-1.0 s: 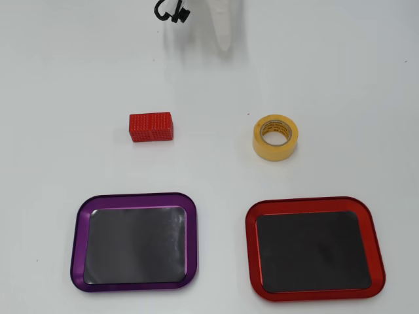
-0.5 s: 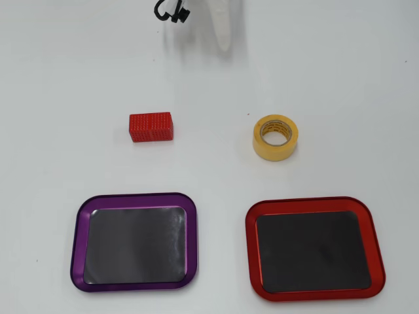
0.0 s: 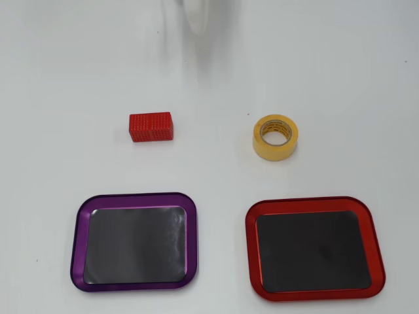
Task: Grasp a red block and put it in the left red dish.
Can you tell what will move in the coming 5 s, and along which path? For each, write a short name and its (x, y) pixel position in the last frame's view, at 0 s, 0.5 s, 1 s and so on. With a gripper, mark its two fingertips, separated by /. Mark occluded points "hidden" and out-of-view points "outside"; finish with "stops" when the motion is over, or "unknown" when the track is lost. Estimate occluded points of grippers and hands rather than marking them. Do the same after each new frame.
red block: (151, 127) (151, 127) (151, 127) (152, 124) (152, 109) (170, 76) (270, 20) (331, 95) (337, 175) (341, 226) (345, 256)
white robot gripper: (198, 34)/(200, 29) (163, 51)/(176, 25) (151, 103)/(165, 57) (155, 139)/(162, 97) (159, 125)/(161, 100) (179, 90)/(180, 69) (288, 25)/(275, 14) (352, 95)/(324, 85) (358, 180)/(332, 164) (361, 205)/(331, 178) (363, 189)/(325, 150)

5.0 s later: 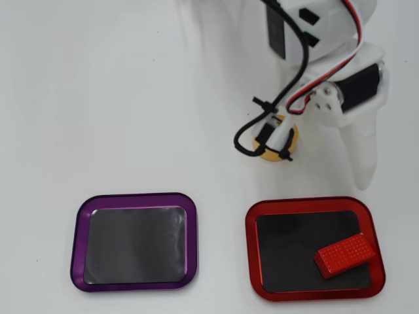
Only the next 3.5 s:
white robot gripper: (363, 189)/(325, 150) (335, 99)/(297, 63) outside outside outside (215, 58)/(214, 53) (215, 53)/(214, 48) (215, 53)/(214, 48)

